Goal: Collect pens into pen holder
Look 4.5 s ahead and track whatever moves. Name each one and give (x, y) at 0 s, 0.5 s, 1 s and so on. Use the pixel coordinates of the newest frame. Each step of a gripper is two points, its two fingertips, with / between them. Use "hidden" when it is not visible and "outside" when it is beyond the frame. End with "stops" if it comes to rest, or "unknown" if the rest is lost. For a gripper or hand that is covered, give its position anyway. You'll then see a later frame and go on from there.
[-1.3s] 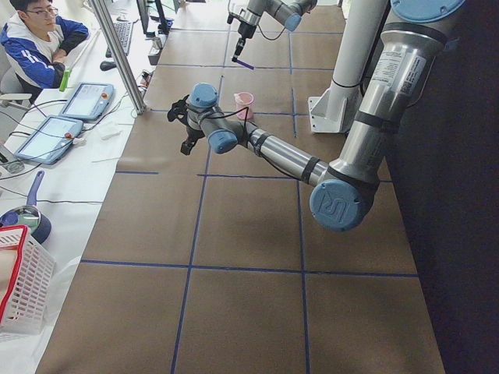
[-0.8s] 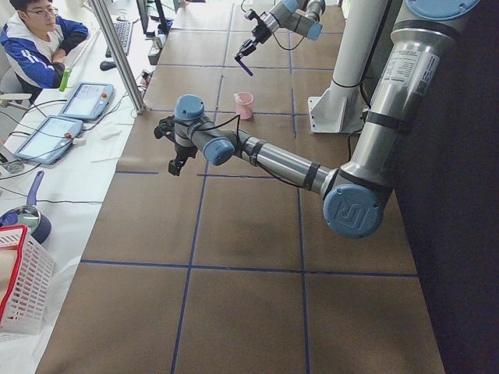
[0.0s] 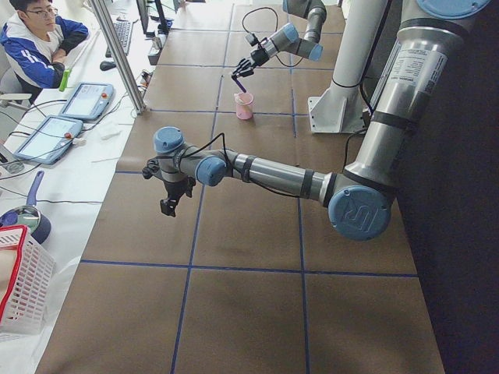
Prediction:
purple pen: (239, 84) (241, 91) (242, 99) (244, 106) stops
robot's left gripper: (174, 215)/(189, 197) (173, 218)/(189, 200) (173, 219)/(188, 201) (168, 225)/(183, 207) (159, 250)/(173, 227) (166, 278)/(175, 250) (179, 282)/(184, 253) (186, 286)/(192, 257) (194, 282)/(201, 254) (207, 273)/(213, 244)
robot's right gripper: (232, 78)/(231, 76) (231, 86)/(230, 84) (234, 85)/(231, 80) (239, 76)/(234, 68) (221, 55)/(221, 44) (226, 23)/(226, 14) (243, 7)/(243, 1) (247, 4)/outside stops

